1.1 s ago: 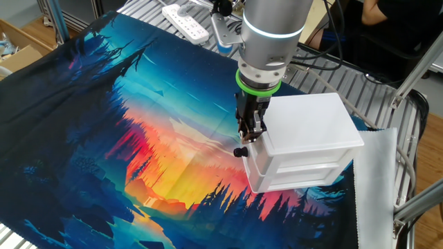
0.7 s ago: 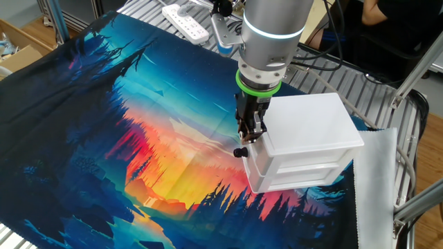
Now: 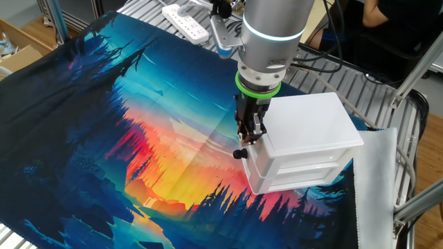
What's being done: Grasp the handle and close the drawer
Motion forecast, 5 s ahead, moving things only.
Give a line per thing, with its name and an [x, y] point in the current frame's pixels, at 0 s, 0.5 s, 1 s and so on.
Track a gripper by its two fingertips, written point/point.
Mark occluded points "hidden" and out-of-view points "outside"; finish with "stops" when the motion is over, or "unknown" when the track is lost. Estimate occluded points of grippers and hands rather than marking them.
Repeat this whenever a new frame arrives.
gripper: [247, 142]/[243, 133] [247, 144]/[242, 131] [251, 147]/[240, 126] [253, 148]/[238, 124] [250, 152]/[236, 127] [235, 150]/[220, 125] [226, 149]/[209, 125] [222, 140]/[202, 119] [223, 130]/[199, 111] [218, 122]/[193, 105] [218, 120]/[195, 102]

